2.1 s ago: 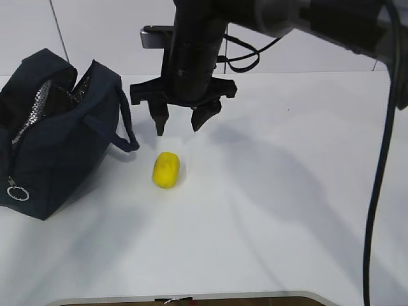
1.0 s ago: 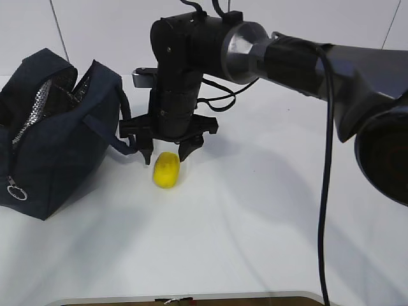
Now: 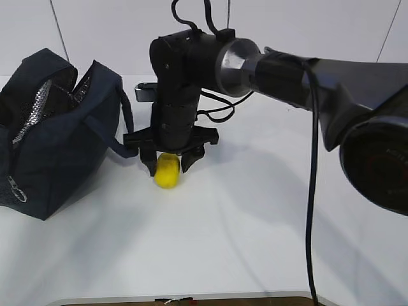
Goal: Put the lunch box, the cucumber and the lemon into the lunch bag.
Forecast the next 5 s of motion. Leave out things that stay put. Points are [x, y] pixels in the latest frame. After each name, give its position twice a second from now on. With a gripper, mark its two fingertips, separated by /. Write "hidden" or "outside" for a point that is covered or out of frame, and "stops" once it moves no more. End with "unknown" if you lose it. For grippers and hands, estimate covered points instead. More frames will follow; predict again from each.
yellow lemon: [167, 170] [173, 157] [166, 120] [126, 90] [77, 94] [69, 109] [49, 133] [45, 138] stops
robot's left gripper: [11, 121]/[12, 121] [12, 121]/[13, 120] [12, 121]/[13, 120] [15, 119]/[16, 118] [27, 109]/[28, 109] [27, 109]/[28, 108] [27, 109]/[28, 108] [27, 109]/[28, 109] [27, 109]/[28, 108] [25, 111]/[25, 111] [24, 111]/[25, 111]
robot's right gripper: [153, 172]/[181, 169] [161, 167]/[181, 163] [152, 128]/[172, 124] [94, 87]/[119, 90] [55, 93]/[81, 100] [59, 101]/[90, 110] [72, 95]/[104, 102] [105, 83]/[135, 85] [107, 110]/[135, 111] [113, 109]/[140, 109] [113, 118]/[141, 118]

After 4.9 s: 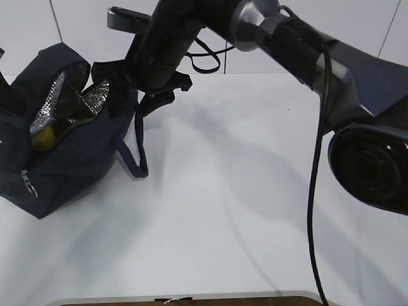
yellow lemon: [43, 138] [47, 137] [59, 134] [95, 127] [158, 120] [191, 119] hidden hidden hidden hidden hidden
navy lunch bag: [62, 132] [65, 131] [72, 128] [101, 121] [159, 112] [197, 113] [200, 118] [201, 121] [201, 125] stops
pale green lunch box: [74, 138] [80, 135] [90, 132] [118, 127] [169, 120] [203, 120] [203, 122] hidden hidden hidden hidden
robot's left gripper: [24, 111]/[25, 111] [24, 111]/[25, 111] [26, 110]/[27, 109] [89, 92]/[90, 92] [149, 71]/[149, 70] [178, 81]/[179, 80] [181, 93]/[182, 92] [179, 98]/[182, 94] [175, 106]/[184, 91] [148, 89]/[157, 73] [67, 82]/[82, 76]
robot's right gripper: [112, 113]/[140, 114] [106, 124]/[128, 125] [123, 126]/[124, 126] [138, 98]/[139, 97] [195, 85]/[195, 85] [224, 74]/[225, 74] [230, 75]/[231, 74] [226, 82]/[231, 78] [216, 79]/[234, 66] [208, 13]/[233, 3] [248, 4]/outside

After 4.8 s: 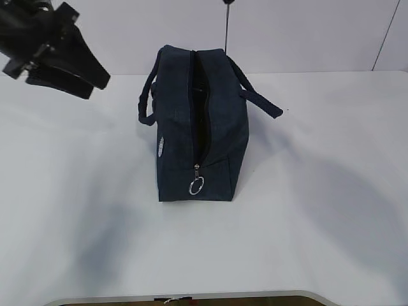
robot's left gripper: [98, 93]/[112, 85] [20, 43]/[37, 37] outside outside outside stops
robot's right gripper: outside [289, 26]/[317, 13] [290, 105]/[316, 87] [256, 147]/[278, 131] [213, 194]/[231, 175] [199, 209]/[216, 193] [189, 207]/[205, 192] [192, 197]/[209, 184] [186, 204]/[203, 190] [179, 202]/[196, 189] [178, 197]/[195, 185]

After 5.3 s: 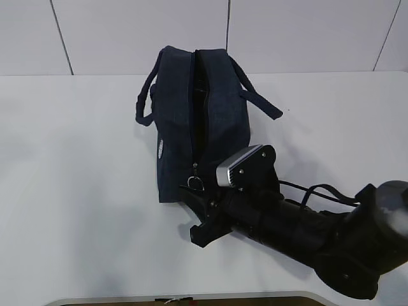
navy lunch bag: [201, 125] [201, 125] [201, 125] [201, 125] [202, 125] [203, 123] [204, 122] [204, 121] [206, 119] stops
robot's left gripper: outside outside outside outside outside outside outside [12, 159]/[26, 162] [54, 161]/[67, 166] [124, 160]/[138, 169] [163, 153]/[184, 167]
robot's right gripper: [181, 196]/[193, 187] [182, 197]/[193, 189] [188, 195]/[189, 194] [190, 195]/[190, 195] [198, 191]/[198, 191] [207, 173]/[208, 173] [212, 156]/[212, 156] [214, 117]/[214, 116] [223, 78]/[223, 78] [223, 84]/[223, 83] [223, 89]/[223, 89]

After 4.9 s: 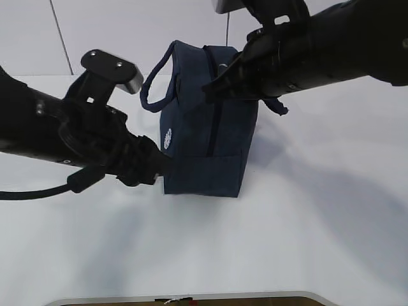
navy lunch bag: [208, 120] [208, 120] [208, 120] [207, 125] [204, 131] [201, 136] [198, 138] [194, 141] [194, 143] [191, 150] [184, 155]
robot's left gripper: [156, 153]/[176, 166] [179, 147]/[200, 162] [197, 146]/[201, 148] [199, 163]/[200, 163] [198, 172]/[198, 172] [194, 183]/[194, 183] [192, 187]/[192, 187] [189, 194]/[189, 194] [184, 205]/[184, 205] [177, 211]/[177, 211] [151, 212]/[151, 212]
robot's right gripper: [223, 87]/[223, 87] [221, 90]/[222, 89] [222, 84]/[223, 84] [223, 83]/[223, 83] [213, 68]/[214, 68] [199, 51]/[200, 51] [185, 44]/[185, 44] [174, 45]/[175, 44] [184, 41]/[184, 41] [187, 48]/[188, 47] [188, 57]/[188, 57]

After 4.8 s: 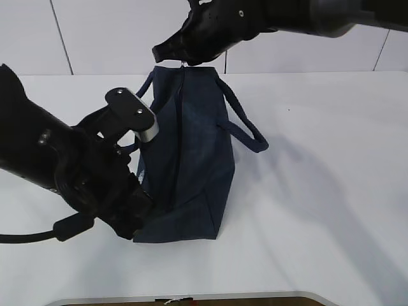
navy lunch bag: [185, 155] [183, 155] [181, 152] [181, 152] [180, 152] [180, 152] [180, 152] [177, 152] [173, 154] [167, 163] [163, 168]
robot's left gripper: [156, 212]/[156, 212] [151, 214]/[151, 215] [138, 215]/[158, 229] [93, 160]/[124, 168] [92, 79]/[123, 74] [132, 86]/[158, 79] [148, 95]/[172, 88] [162, 98]/[168, 97] [165, 105]/[165, 105] [162, 116]/[162, 116] [154, 119]/[154, 119]
robot's right gripper: [187, 56]/[187, 56] [187, 56]/[187, 55] [185, 53]/[186, 53] [185, 54]/[186, 53] [183, 55]/[183, 55] [183, 55]/[183, 55] [182, 55]/[183, 55] [183, 55]/[183, 55] [182, 54]/[183, 54] [188, 62]/[188, 62] [194, 80]/[194, 80]

